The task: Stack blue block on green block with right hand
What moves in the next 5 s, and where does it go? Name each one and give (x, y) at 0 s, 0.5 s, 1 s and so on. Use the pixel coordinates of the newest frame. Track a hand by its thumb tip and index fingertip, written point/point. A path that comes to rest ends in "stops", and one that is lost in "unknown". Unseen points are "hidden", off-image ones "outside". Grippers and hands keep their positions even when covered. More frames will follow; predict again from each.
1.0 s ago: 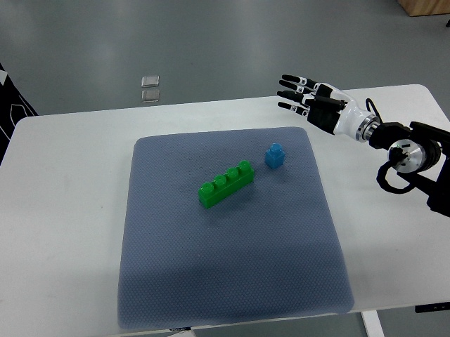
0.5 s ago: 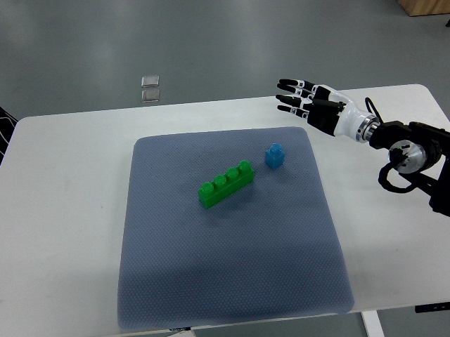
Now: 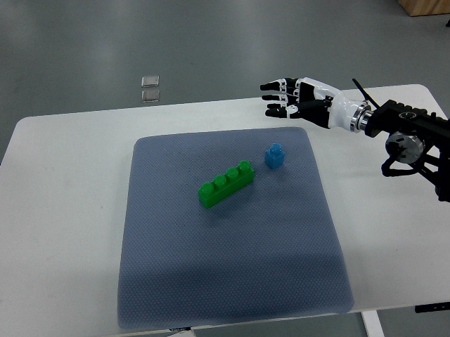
small blue block: (275, 157) (275, 157) (275, 157) (275, 157) (275, 157) (275, 157) (274, 157) (264, 149) (244, 147) (235, 153) (234, 161)
white and black robot hand: (266, 113)/(261, 87) (266, 133)/(252, 105) (281, 150)/(261, 126) (285, 160)/(264, 141) (284, 162)/(266, 147) (284, 160)/(268, 149) (282, 159)/(268, 149) (273, 149)/(258, 142) (253, 146)/(236, 140) (244, 152)/(227, 148) (243, 160)/(225, 156)

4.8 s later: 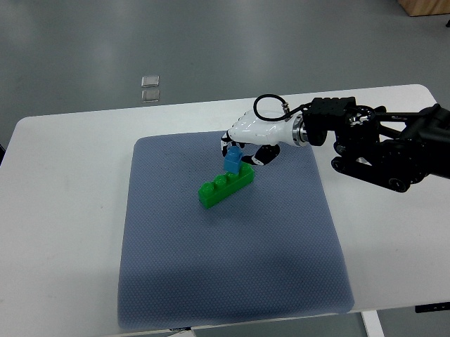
small blue block: (233, 160) (235, 163) (235, 164) (231, 164) (231, 164) (235, 164) (236, 165) (235, 169) stops
white and black robot hand: (243, 159)/(224, 154) (244, 162)/(226, 158) (244, 164)/(226, 160) (240, 162)/(223, 159) (240, 163)/(222, 161) (245, 162)/(226, 161) (245, 163)/(227, 161) (255, 161)/(230, 150) (261, 157)/(233, 140) (253, 146)/(231, 120) (250, 135)/(241, 107)

